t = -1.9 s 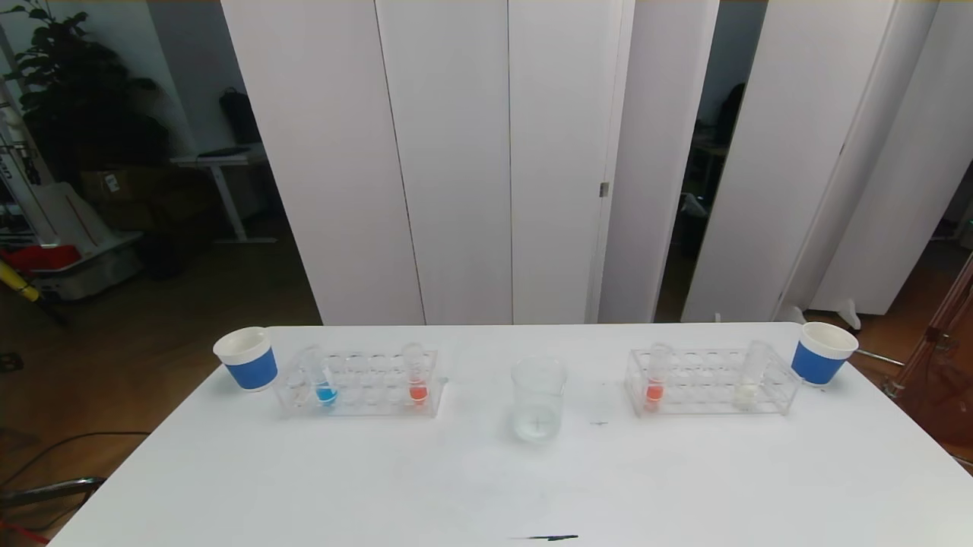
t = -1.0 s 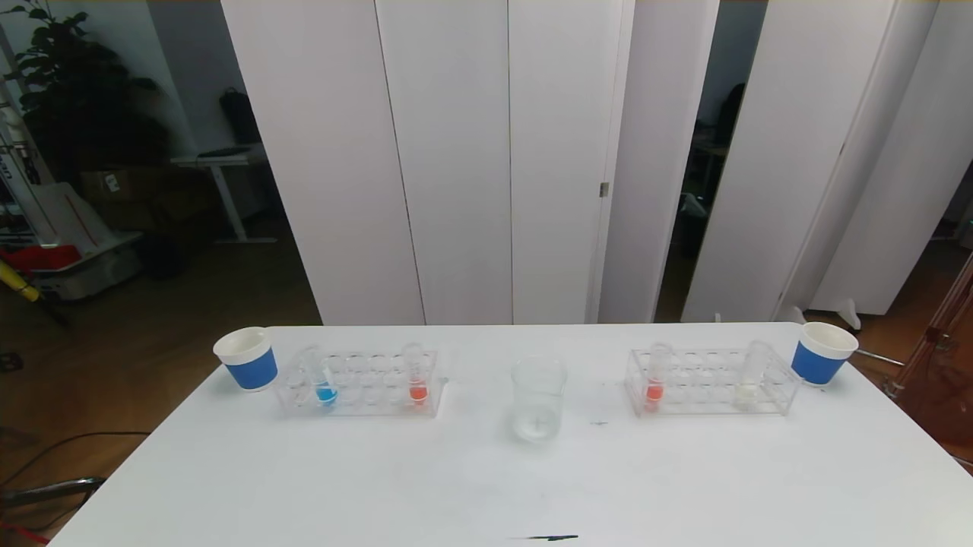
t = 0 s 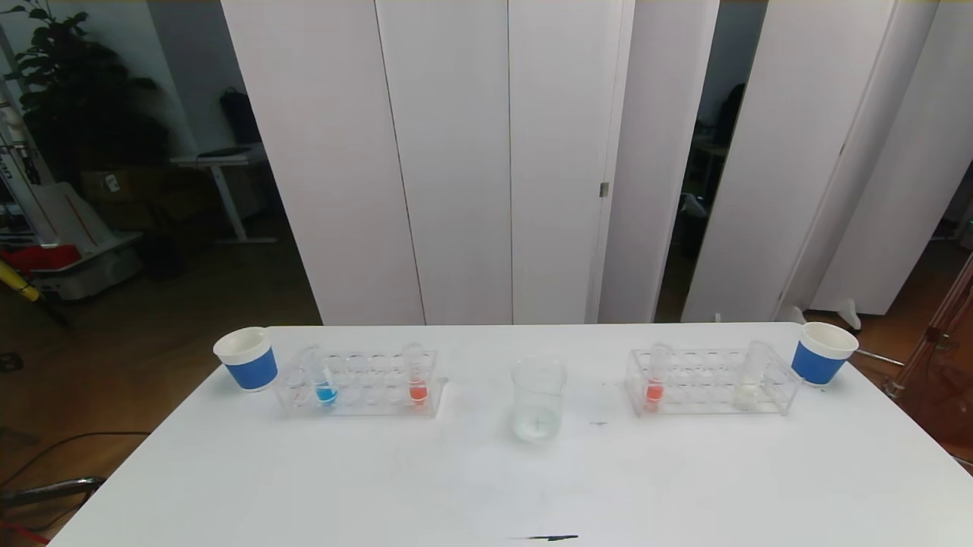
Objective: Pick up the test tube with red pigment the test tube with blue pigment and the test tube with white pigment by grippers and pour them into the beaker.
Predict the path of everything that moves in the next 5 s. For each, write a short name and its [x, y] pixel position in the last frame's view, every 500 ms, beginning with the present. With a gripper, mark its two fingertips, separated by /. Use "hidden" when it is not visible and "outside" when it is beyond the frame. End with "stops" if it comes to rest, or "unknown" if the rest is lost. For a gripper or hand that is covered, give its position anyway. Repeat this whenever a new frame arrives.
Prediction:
right gripper: outside outside outside [750, 290]/[841, 296] [716, 345]/[804, 348] [670, 370]/[748, 371] [634, 361]/[701, 362] [632, 357]/[682, 359] [641, 357]/[673, 359] stops

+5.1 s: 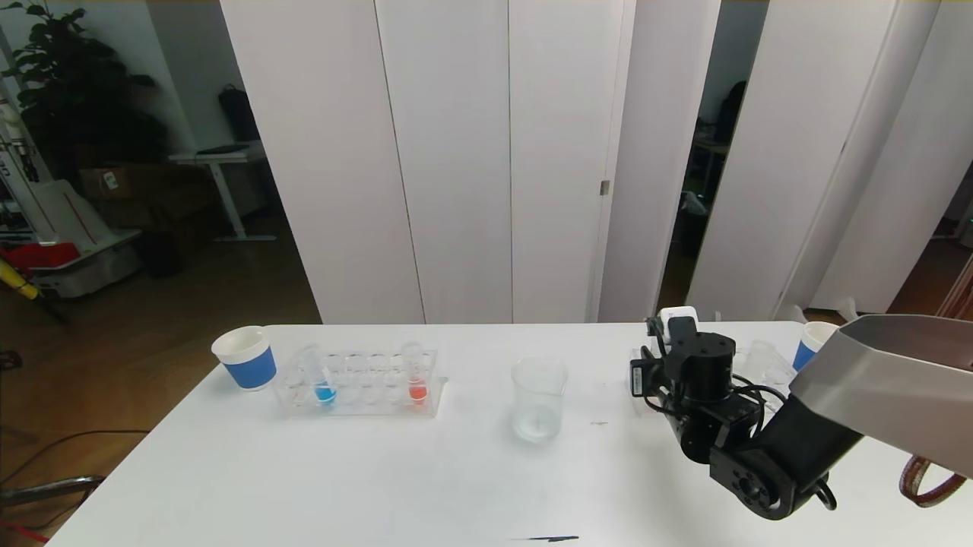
test tube with red pigment: [657, 368] [660, 304] [638, 269] [605, 250] [589, 262] [576, 272] [565, 285] [571, 298] [570, 292] [566, 286] [562, 277]
right gripper: [643, 348]/[670, 349] [643, 290]/[674, 291] [618, 258]/[648, 254] [583, 241]/[610, 229] [566, 260]/[588, 242] [554, 277]/[568, 255] [546, 294]/[551, 268] [555, 306]/[554, 280] [561, 302]/[551, 274] [558, 298]/[547, 272] [556, 292]/[544, 266]

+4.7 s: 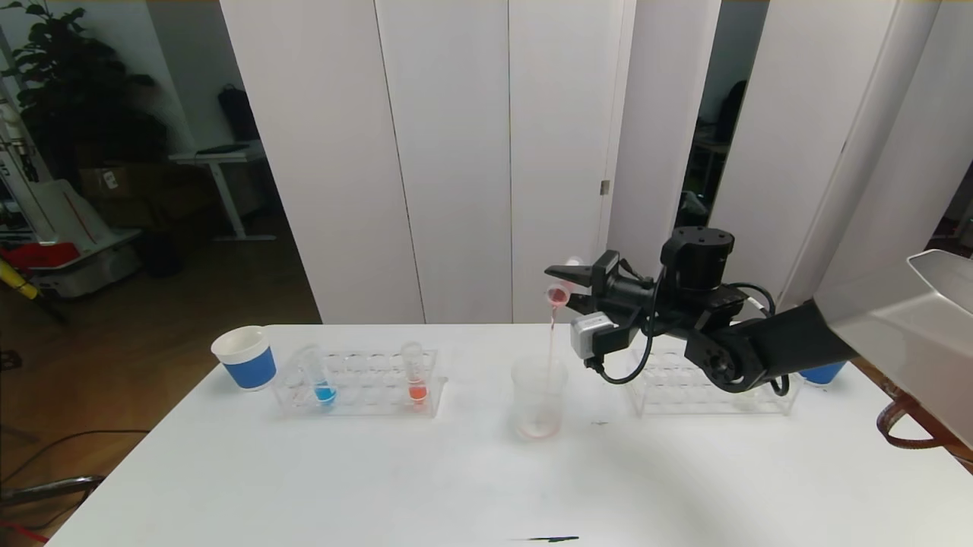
test tube with red pigment: [564, 283] [561, 273] [558, 258] [557, 253] [561, 245] [621, 196] [662, 176] [665, 209] [659, 239] [666, 247] [755, 231]
right gripper: [556, 296]/[546, 270] [555, 288]/[542, 262] [552, 273]/[538, 249] [550, 268]/[537, 244] [552, 257]/[540, 231] [604, 206]/[617, 183] [640, 170]/[672, 162] [643, 194]/[679, 198] [640, 225]/[674, 230] [647, 232]/[681, 239] [739, 211]/[770, 221]

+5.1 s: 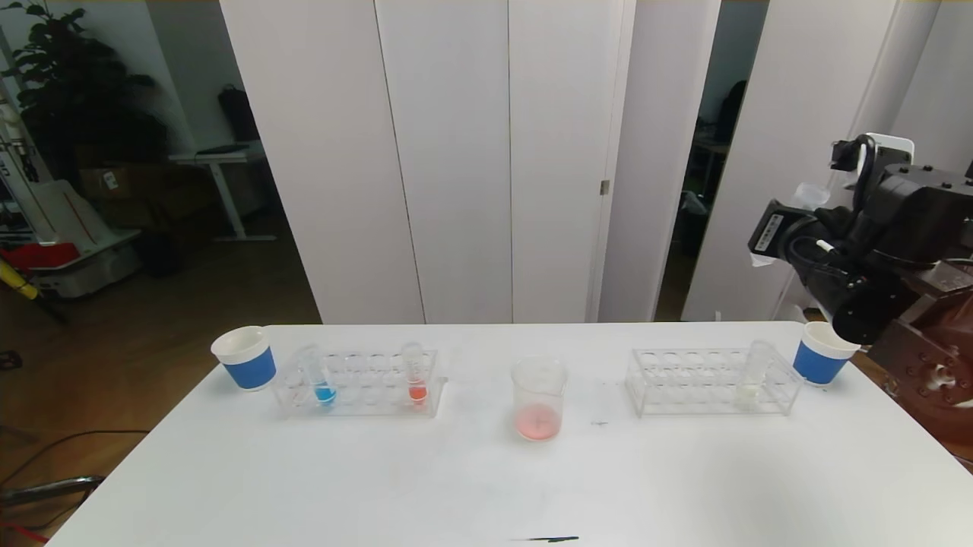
test tube with red pigment: [789, 225] [919, 231] [894, 265] [863, 297] [835, 327] [831, 337] [831, 342] stops
right gripper: [774, 204]/[804, 214] [899, 209]/[930, 219] [877, 244]/[905, 252] [846, 277]/[875, 283] [816, 307]/[849, 311] [816, 299]/[871, 305] [834, 280]/[899, 288] outside outside outside outside

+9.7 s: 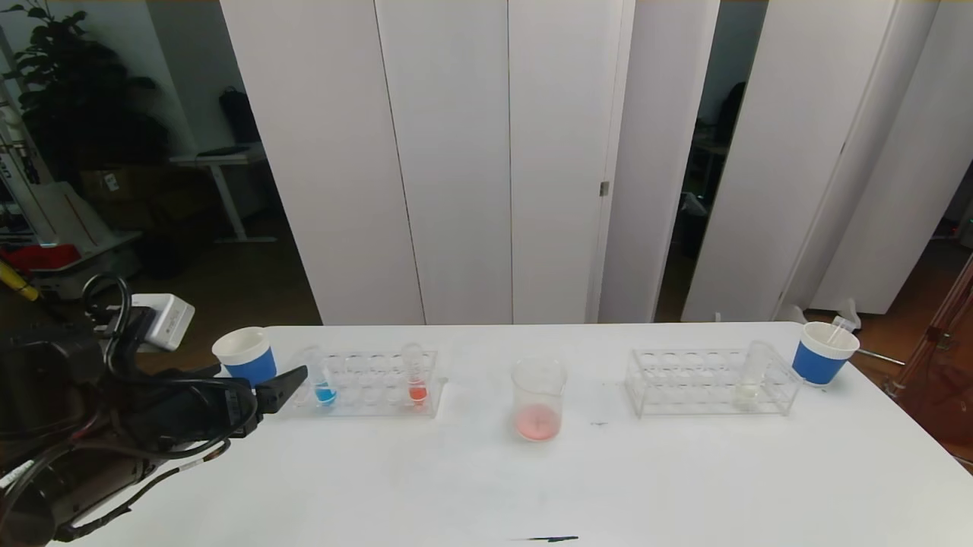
test tube with blue pigment: [319, 377] [319, 377] [319, 377] [319, 377] [319, 377] [319, 377] [319, 377] [319, 376] [310, 359] [296, 323] [331, 272]
left gripper: [219, 368]/[306, 369] [242, 367]/[321, 367] [265, 366]/[337, 364] [286, 365]/[351, 362] [295, 365]/[342, 362] [304, 365]/[334, 363] [308, 364]/[332, 363] [310, 362]/[332, 361] [301, 348]/[325, 346] [286, 312]/[310, 312] [324, 263]/[351, 261]

